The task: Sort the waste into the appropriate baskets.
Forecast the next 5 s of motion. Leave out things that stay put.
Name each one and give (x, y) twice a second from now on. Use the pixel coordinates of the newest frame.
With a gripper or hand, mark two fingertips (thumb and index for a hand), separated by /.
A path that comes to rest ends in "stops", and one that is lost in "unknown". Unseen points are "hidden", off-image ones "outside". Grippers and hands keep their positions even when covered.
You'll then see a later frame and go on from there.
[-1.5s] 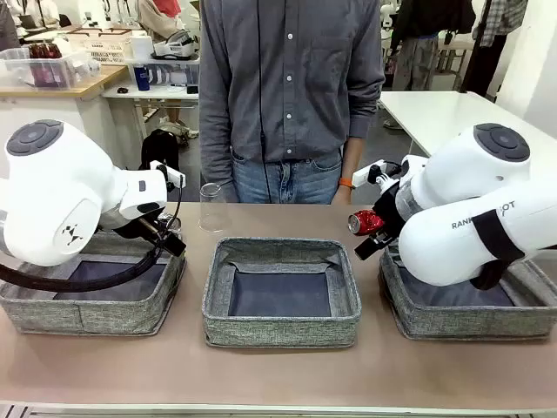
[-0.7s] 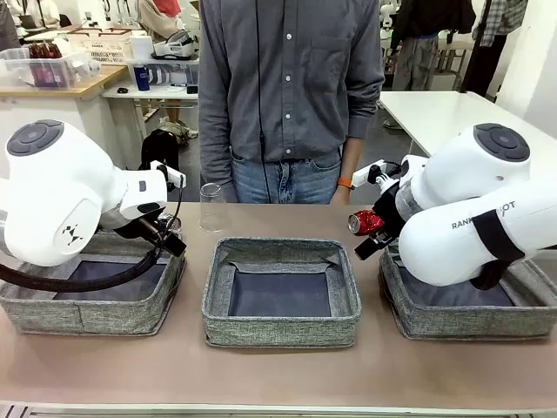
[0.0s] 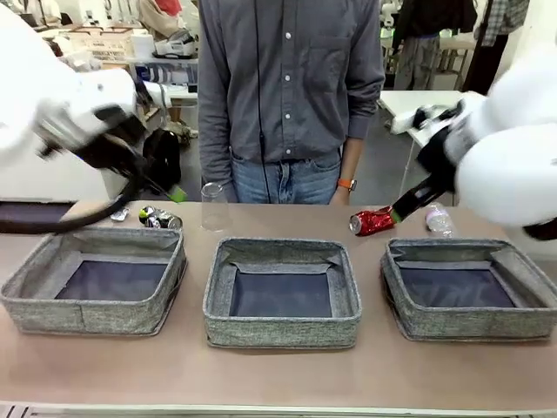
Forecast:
hand on the left: (231, 212)/(224, 225) (231, 212)/(223, 225) (230, 212)/(222, 225) (230, 212)/(223, 225) (230, 210)/(219, 222) (209, 189)/(186, 202) (201, 181)/(173, 195) (200, 182)/(174, 197) stops
robot's left gripper: (169, 193)/(139, 179) (118, 169)/(85, 150) (103, 196)/(91, 200) (91, 97)/(116, 148) (95, 100)/(118, 151) (92, 101)/(115, 151) (92, 101)/(115, 152) (92, 101)/(115, 152) (120, 132)/(128, 172) (161, 179)/(139, 200) (154, 172)/(131, 191)
robot's right gripper: (434, 189)/(400, 207) (458, 167)/(420, 185) (435, 177)/(413, 170) (420, 175)/(417, 133) stops

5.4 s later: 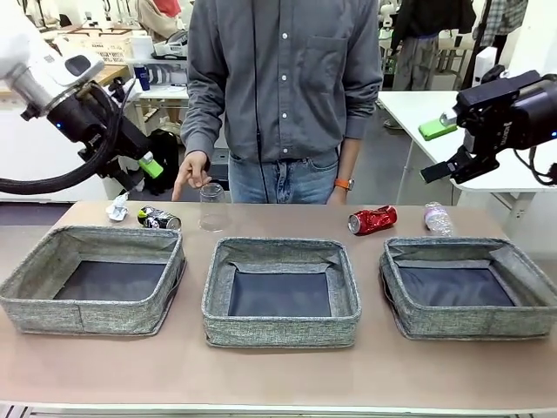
robot's left gripper: (156, 176)/(134, 187) (165, 182)/(148, 174) (159, 194)/(141, 178) (162, 198)/(153, 180) (146, 204)/(158, 182) (143, 204)/(157, 183) (149, 211)/(162, 189) (151, 219)/(169, 200) (145, 232)/(165, 216) (143, 235)/(164, 221) (146, 236)/(160, 225)

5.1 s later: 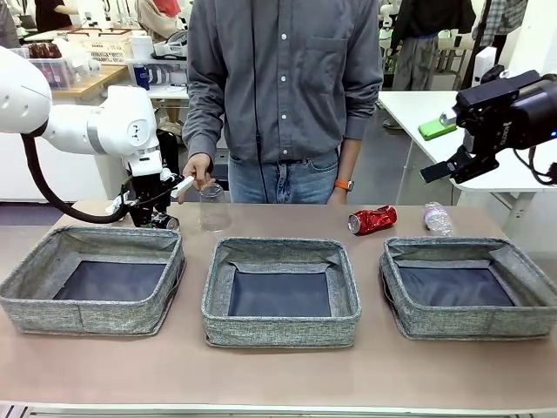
black Pepsi can: (158, 219) (157, 220) (147, 215) (106, 145) (60, 104) (71, 108) (83, 112) (111, 113) (176, 122) (219, 123) (220, 114)
hand on the left: (201, 186)/(180, 204) (200, 187)/(179, 205) (198, 187)/(179, 205) (213, 191)/(201, 195) (207, 209)/(199, 218) (205, 210)/(198, 220) (204, 212)/(196, 223) (205, 212)/(197, 223) (205, 212)/(198, 223) (209, 211)/(201, 223) (218, 211)/(210, 223)
hand on the right: (326, 214)/(331, 228) (326, 215)/(331, 229) (326, 215)/(330, 229) (319, 214)/(324, 228) (311, 212)/(315, 226) (309, 211)/(313, 225) (307, 210)/(312, 224) (309, 209)/(313, 223) (309, 208)/(313, 222) (311, 209)/(316, 223) (319, 210)/(323, 224)
robot's left gripper: (149, 234)/(157, 228) (149, 234)/(157, 228) (137, 225)/(148, 219) (99, 156)/(110, 152) (61, 121)/(74, 119) (72, 131)/(84, 129) (82, 128)/(93, 127) (97, 135)/(107, 136) (201, 144)/(190, 146) (236, 142)/(214, 139) (240, 133)/(214, 131)

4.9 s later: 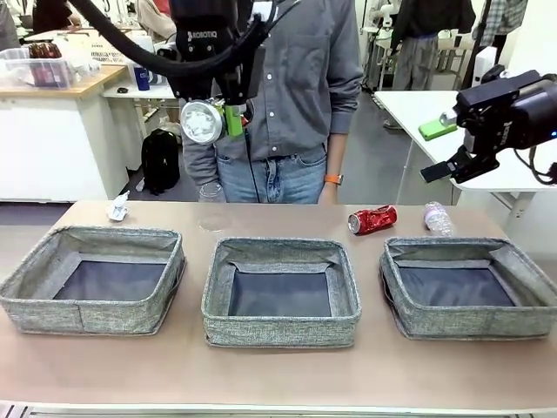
black Pepsi can: (217, 118) (235, 98) (246, 51) (248, 51) (250, 50) (250, 50) (250, 50) (250, 50) (250, 50) (250, 50) (258, 109)
hand on the left: (217, 211)/(209, 223) (224, 211)/(216, 223) (229, 211)/(221, 223) (231, 211)/(223, 223) (232, 211)/(225, 224) (233, 211)/(225, 224) (246, 204)/(237, 219) (267, 193)/(255, 211) (278, 192)/(262, 215) (280, 195)/(262, 222) (280, 195)/(263, 221)
hand on the right: (318, 210)/(322, 224) (324, 212)/(328, 226) (329, 213)/(333, 227) stops
robot's left gripper: (237, 135)/(212, 133) (259, 110)/(231, 110) (272, 69)/(244, 69) (275, 68)/(247, 68) (274, 67)/(246, 67) (274, 68)/(246, 67) (274, 68)/(246, 67) (274, 68)/(246, 67) (274, 68)/(246, 67) (274, 68)/(246, 67) (289, 95)/(261, 94)

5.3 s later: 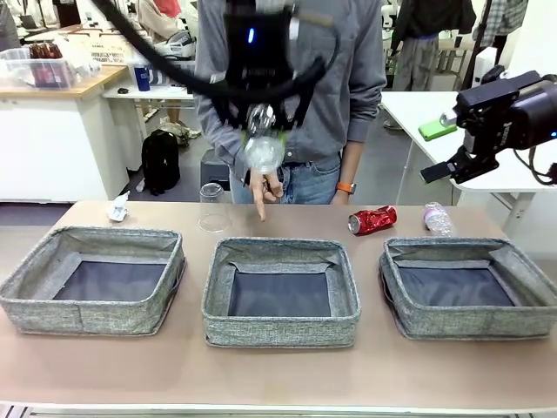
black Pepsi can: (263, 145) (270, 188) (278, 232) (285, 275) (272, 300) (267, 299) (282, 299) stops
hand on the left: (280, 194)/(263, 220) (280, 194)/(263, 220) (280, 194)/(262, 220) (279, 194)/(262, 220) (278, 194)/(262, 219) (268, 188)/(262, 206) (229, 196)/(225, 207) (208, 209)/(200, 220) (211, 210)/(203, 222) (221, 209)/(211, 222) (230, 208)/(220, 221)
hand on the right: (331, 216)/(335, 230) (330, 216)/(334, 230) (330, 215)/(334, 229) (329, 215)/(333, 229) (328, 215)/(332, 229) (323, 213)/(328, 227) (313, 211)/(318, 225) (309, 210)/(313, 224) (312, 211)/(316, 225) (317, 212)/(322, 226) (323, 210)/(328, 223)
robot's left gripper: (282, 156)/(254, 155) (293, 253)/(269, 252) (295, 276)/(273, 275) (306, 274)/(267, 272) (311, 272)/(263, 270) (311, 270)/(262, 268) (316, 226)/(266, 230) (254, 156)/(223, 191) (151, 119)/(155, 172) (160, 117)/(163, 170) (158, 117)/(161, 170)

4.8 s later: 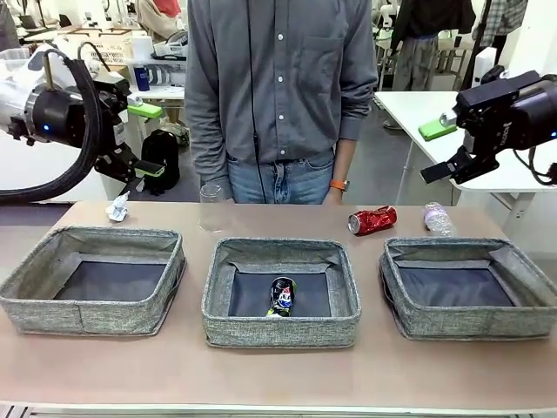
hand on the right: (322, 213)/(326, 227) (325, 206)/(331, 218) (335, 184)/(343, 199) (342, 182)/(365, 203) (342, 181)/(365, 201) (341, 180)/(366, 199) (341, 178)/(365, 197) (339, 177)/(363, 197) stops
robot's right gripper: (423, 177)/(421, 134) (423, 177)/(421, 134) (423, 177)/(421, 134) (423, 177)/(421, 134) (420, 173)/(410, 138) (396, 162)/(381, 167) (398, 162)/(383, 167) (383, 171)/(374, 186) (384, 187)/(378, 206) (384, 197)/(383, 219) (371, 203)/(374, 225)

